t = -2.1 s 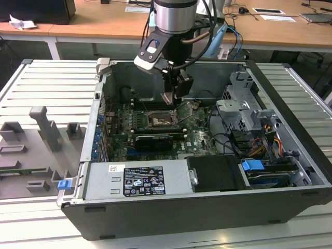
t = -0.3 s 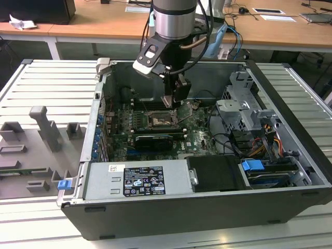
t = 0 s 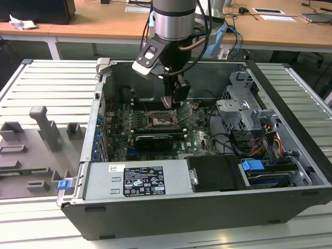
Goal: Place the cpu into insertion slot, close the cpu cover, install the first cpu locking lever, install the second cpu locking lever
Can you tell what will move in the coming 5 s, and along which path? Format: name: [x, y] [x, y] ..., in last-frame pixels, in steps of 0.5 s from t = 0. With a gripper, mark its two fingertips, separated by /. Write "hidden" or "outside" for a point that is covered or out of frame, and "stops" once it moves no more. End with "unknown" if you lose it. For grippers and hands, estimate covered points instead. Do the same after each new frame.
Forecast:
silver square CPU: [169, 103] [169, 104] [169, 105] [169, 106] [169, 108] [169, 108] [168, 109] [168, 111] [167, 113] [166, 114] [164, 115]
gripper: [175, 110]/[169, 99] [174, 112]/[169, 101] [174, 113]/[169, 102] [174, 114]/[169, 103] [174, 114]/[169, 103] [174, 115]/[168, 104] [174, 116]/[168, 105] [173, 117]/[169, 106] [169, 121]/[166, 110] [167, 119]/[164, 109] [165, 122]/[162, 111]

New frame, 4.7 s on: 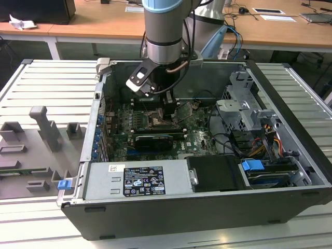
gripper: [167, 121]/[164, 110] [163, 122]/[160, 111] [161, 123]/[159, 113] [161, 124]/[159, 113] [161, 124]/[160, 114] [161, 124]/[160, 114] [161, 125]/[160, 114] [161, 125]/[160, 113] [161, 125]/[160, 113] [161, 122]/[160, 116] [161, 119]/[161, 119]

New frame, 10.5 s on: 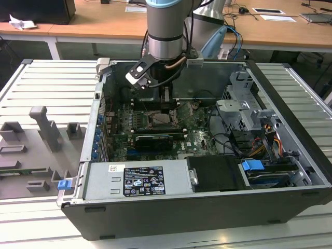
gripper: [165, 114]/[165, 114] [165, 114]/[165, 114] [165, 113]/[165, 113] [165, 113]/[165, 113] [167, 113]/[167, 113] [167, 112]/[167, 112] [168, 111]/[168, 111] [169, 111]/[169, 111] [171, 111]/[171, 111] [172, 111]/[172, 110] [172, 108]/[172, 108]

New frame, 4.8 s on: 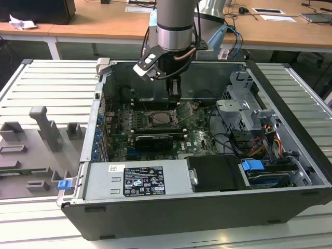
gripper: [172, 109]/[172, 108] [174, 108]/[174, 107] [176, 107]/[176, 107] [178, 107]/[178, 107] [179, 107]/[179, 107] [180, 107]/[180, 107] [181, 107]/[181, 107] [183, 107]/[183, 107] [183, 107]/[183, 107] [185, 107]/[185, 107] [187, 107]/[187, 107]

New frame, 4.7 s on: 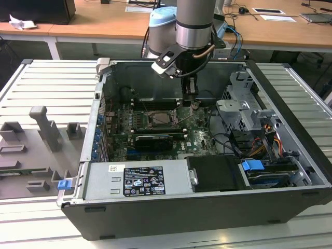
gripper: [186, 107]/[186, 107] [187, 107]/[187, 107] [188, 107]/[188, 107] [189, 107]/[189, 107] [192, 107]/[192, 107] [193, 107]/[193, 107] [195, 107]/[195, 107] [196, 107]/[196, 107] [198, 107]/[198, 107] [199, 107]/[199, 107] [200, 107]/[200, 107]

